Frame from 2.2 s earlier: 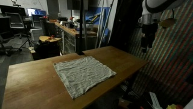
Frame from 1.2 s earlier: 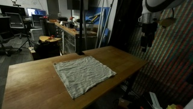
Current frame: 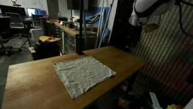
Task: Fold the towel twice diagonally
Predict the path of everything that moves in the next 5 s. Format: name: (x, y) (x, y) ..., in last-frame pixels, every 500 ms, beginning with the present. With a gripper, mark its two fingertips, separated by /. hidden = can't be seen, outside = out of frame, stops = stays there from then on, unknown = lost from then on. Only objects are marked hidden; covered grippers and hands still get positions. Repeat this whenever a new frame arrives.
gripper: (134, 47)/(128, 50) (127, 48)/(119, 51) (120, 53)/(113, 56) (118, 58)/(110, 60) (118, 62)/(110, 65) (118, 65)/(111, 68) (118, 67)/(112, 70) (118, 69)/(111, 73) (116, 70)/(111, 73) (113, 70)/(112, 71) (112, 70)/(112, 71)

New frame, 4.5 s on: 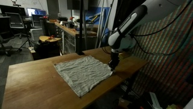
grey striped towel: (84, 74) (84, 74) (84, 74) (83, 74) (83, 74) (82, 74) (80, 73) (80, 73) (79, 73) stops
gripper: (113, 70)/(112, 71) (112, 70)/(112, 71) (113, 70)/(112, 70) (112, 67)/(111, 67) (107, 64)/(106, 64) (102, 61)/(101, 61) (96, 56)/(96, 57) (89, 58)/(88, 58) (85, 56)/(84, 56) (82, 54)/(82, 55) (78, 56)/(78, 57)

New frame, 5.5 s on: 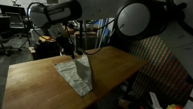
grey striped towel: (77, 73) (77, 73) (76, 72) (76, 72) (75, 72) (74, 72) stops
gripper: (75, 57)/(74, 58) (75, 58)/(74, 58) (75, 58)/(74, 58) (73, 57)/(73, 58) (66, 58)/(66, 58) (59, 60)/(59, 60) (62, 61)/(61, 62) (65, 63)/(65, 63) (67, 63)/(65, 64) (71, 59)/(65, 62) (78, 55)/(73, 57)

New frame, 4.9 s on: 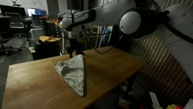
gripper: (77, 55)/(72, 58) (84, 52)/(79, 54) (85, 50)/(79, 52) (84, 52)/(78, 53) (84, 53)/(78, 55) (84, 56)/(78, 58) (83, 55)/(79, 57) (82, 56)/(81, 56) (82, 55)/(82, 55) (79, 52)/(79, 52) (77, 50)/(77, 50)

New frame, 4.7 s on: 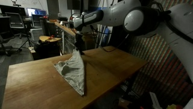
grey striped towel: (73, 71) (73, 70) (73, 71) (73, 73) (73, 76) (74, 78) (75, 80) (74, 80) (74, 81) (74, 81) (73, 83)
gripper: (78, 50)/(77, 50) (77, 50)/(77, 50) (77, 53)/(76, 53) (77, 63)/(77, 63) (82, 68)/(81, 68) (84, 68)/(84, 68) (86, 65)/(86, 66) (85, 62)/(85, 62) (80, 60)/(80, 61) (78, 61)/(78, 62) (76, 68)/(76, 68)

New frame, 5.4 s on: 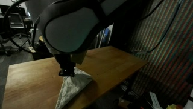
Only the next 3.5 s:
gripper: (73, 75)/(73, 75) (69, 80)/(69, 81) (69, 87)/(68, 88) (67, 94)/(66, 95) (64, 94)/(61, 98) (64, 83)/(55, 96) (76, 70)/(66, 82) (89, 60)/(79, 69)

